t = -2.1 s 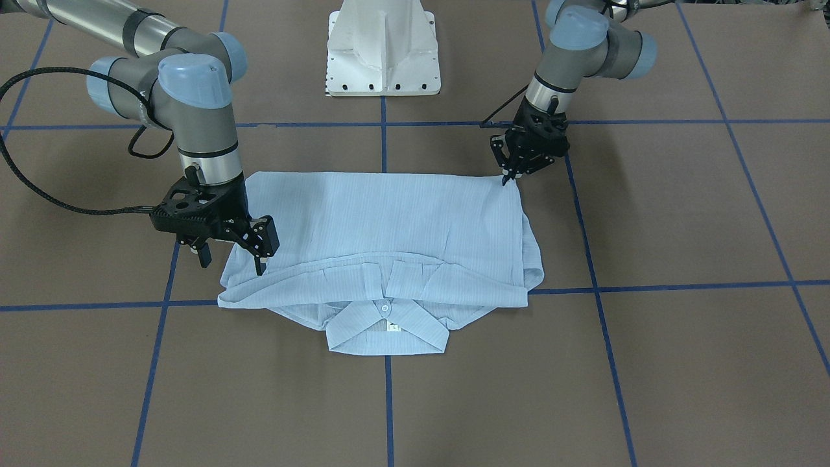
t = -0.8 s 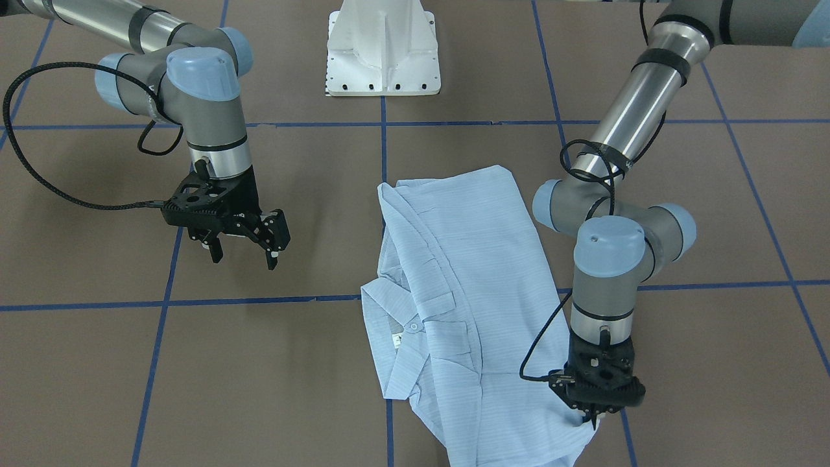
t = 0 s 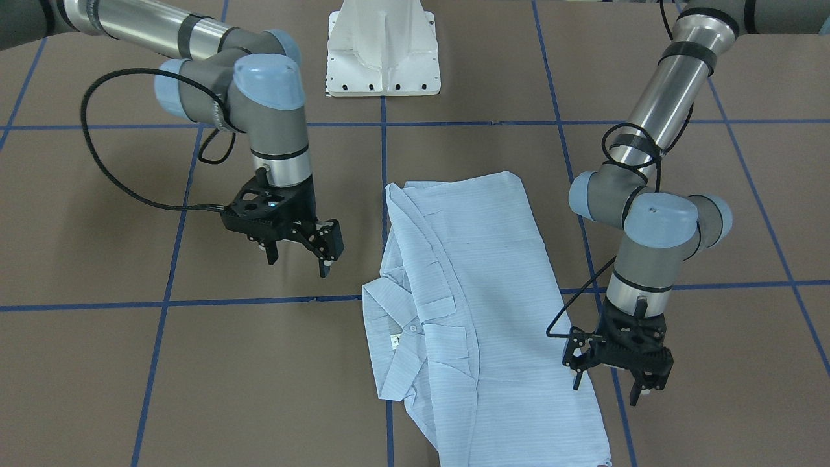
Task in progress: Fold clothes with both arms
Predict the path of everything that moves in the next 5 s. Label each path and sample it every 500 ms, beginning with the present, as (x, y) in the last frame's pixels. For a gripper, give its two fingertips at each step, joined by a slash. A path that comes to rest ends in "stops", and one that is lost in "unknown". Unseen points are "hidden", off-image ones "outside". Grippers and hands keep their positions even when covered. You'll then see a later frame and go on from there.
light blue shirt: (482, 328) (482, 328) (482, 328) (483, 328) (483, 328) (459, 321) (418, 309) (404, 305) stops
robot's left gripper: (625, 404)/(579, 390) (628, 378)/(573, 361) (626, 377)/(572, 359) (626, 377)/(572, 360) (626, 376)/(572, 359) (609, 369)/(557, 353) (607, 363)/(556, 347) (606, 359)/(555, 342) (595, 336)/(547, 315) stops
robot's right gripper: (323, 275)/(276, 263) (379, 288)/(340, 265) (386, 292)/(355, 272) (385, 301)/(362, 286) (378, 293)/(377, 292) (359, 273)/(357, 272) (306, 239)/(305, 239) (328, 235)/(310, 228) (387, 248)/(343, 228) (407, 231)/(364, 219) (399, 230)/(358, 222)

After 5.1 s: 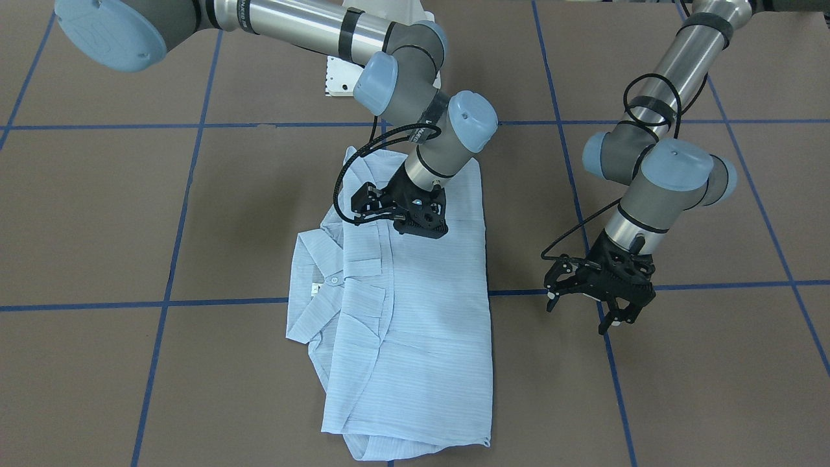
robot's left gripper: (597, 331)/(550, 310) (598, 331)/(550, 310) (598, 331)/(550, 310) (597, 331)/(550, 310) (597, 331)/(550, 310) (597, 331)/(550, 310) (599, 329)/(552, 309) (597, 326)/(550, 305) (555, 275)/(511, 254) (498, 182)/(458, 167) (488, 174)/(453, 167)
robot's right gripper: (399, 231)/(358, 223) (395, 235)/(354, 228) (390, 240)/(350, 233) (385, 244)/(345, 237) (373, 250)/(333, 244) (330, 249)/(288, 243) (240, 222)/(189, 218) (262, 213)/(206, 209) (296, 201)/(245, 196) (305, 197)/(258, 191) (307, 197)/(260, 191)

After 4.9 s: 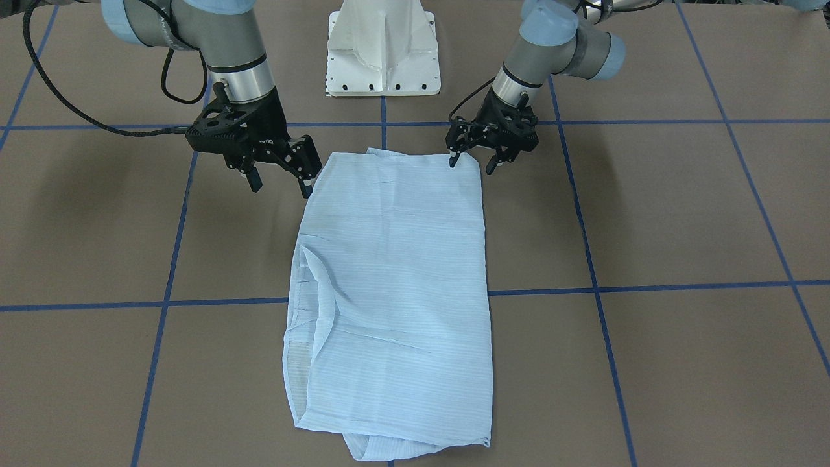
robot's left gripper: (488, 173)/(452, 165) (488, 176)/(456, 171) (478, 174)/(458, 170) (465, 169)/(463, 169) (463, 169)/(463, 169) (452, 155)/(451, 155) (445, 143)/(444, 143) stops
robot's right gripper: (307, 197)/(260, 191) (308, 196)/(261, 191) (306, 198)/(260, 192) (305, 197)/(259, 191) (322, 184)/(281, 174) (346, 154)/(313, 140) (356, 147)/(324, 134) (360, 160)/(331, 144) (362, 170)/(334, 152) (366, 173)/(341, 155) (365, 167)/(354, 158)

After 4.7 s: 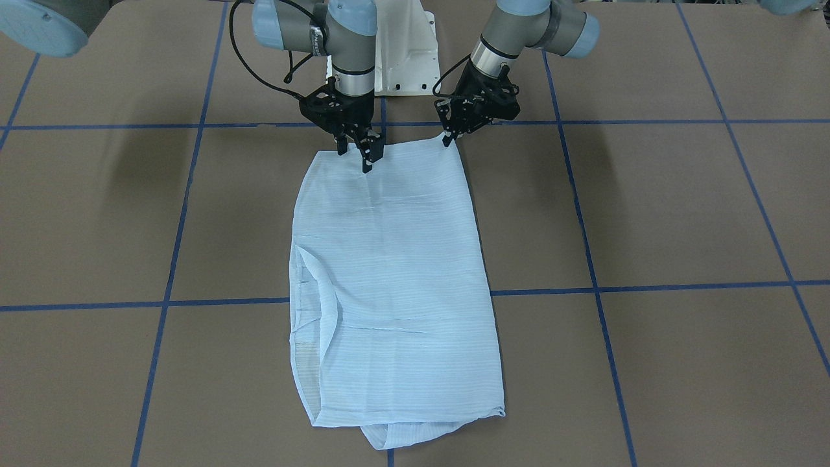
light blue shirt: (393, 293) (393, 293) (393, 293) (393, 293) (393, 293) (393, 293) (393, 293) (393, 293) (393, 293) (394, 289) (393, 266)
robot's left gripper: (447, 146)/(446, 146) (447, 146)/(446, 146) (446, 146)/(446, 146) (445, 145)/(445, 145) (444, 145)/(444, 145) (444, 145)/(444, 145) (444, 145)/(444, 145) (445, 145)/(445, 145) (445, 145)/(445, 145) (444, 144)/(444, 144) (433, 109)/(433, 109)
robot's right gripper: (367, 172)/(343, 154) (365, 165)/(356, 158) (362, 158)/(362, 158) (360, 153)/(360, 153) (361, 156)/(349, 148) (372, 155)/(343, 135) (370, 158)/(344, 139) (364, 157)/(352, 148) (365, 159)/(357, 152) (359, 158)/(359, 158) (345, 132)/(345, 131)

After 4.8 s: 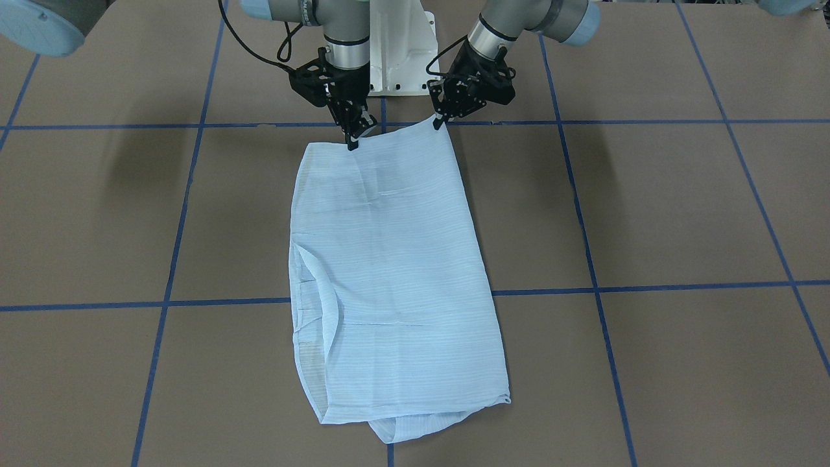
light blue shirt: (394, 284) (392, 238) (389, 198) (393, 220) (395, 232) (397, 244) (399, 256) (400, 260) stops
robot's left gripper: (437, 130)/(437, 130) (433, 73)/(432, 72) (433, 59)/(433, 59) (455, 134)/(455, 134) (492, 214)/(492, 214) (497, 273)/(496, 273) (501, 288)/(498, 288) (528, 268)/(484, 258) (538, 255)/(490, 240) (539, 254)/(491, 240) (596, 247)/(546, 227)
robot's right gripper: (353, 150)/(353, 149) (334, 84)/(333, 84) (334, 65)/(334, 64) (347, 121)/(346, 121) (370, 209)/(369, 208) (385, 282)/(384, 281) (385, 297)/(381, 296) (406, 304)/(363, 289) (345, 270)/(296, 256) (338, 214)/(292, 203) (278, 233)/(223, 228)

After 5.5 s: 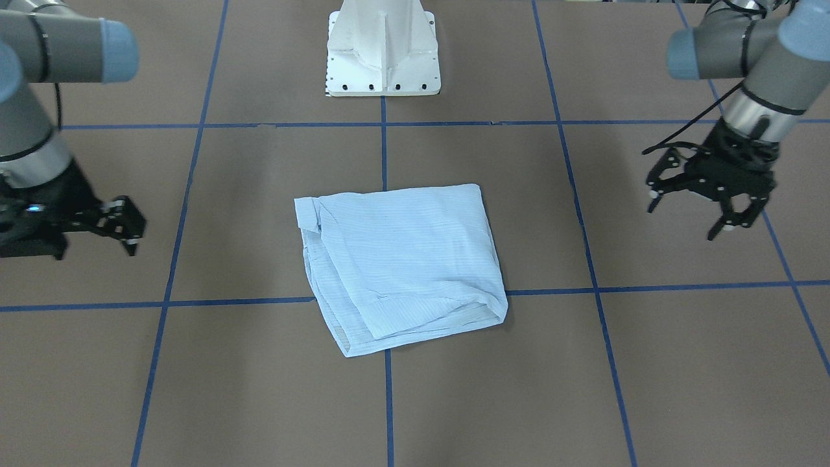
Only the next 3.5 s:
robot's left gripper: (745, 233)/(689, 207) outside/(800, 180) outside outside outside stops
robot's right gripper: (78, 250)/(8, 256) outside outside stops

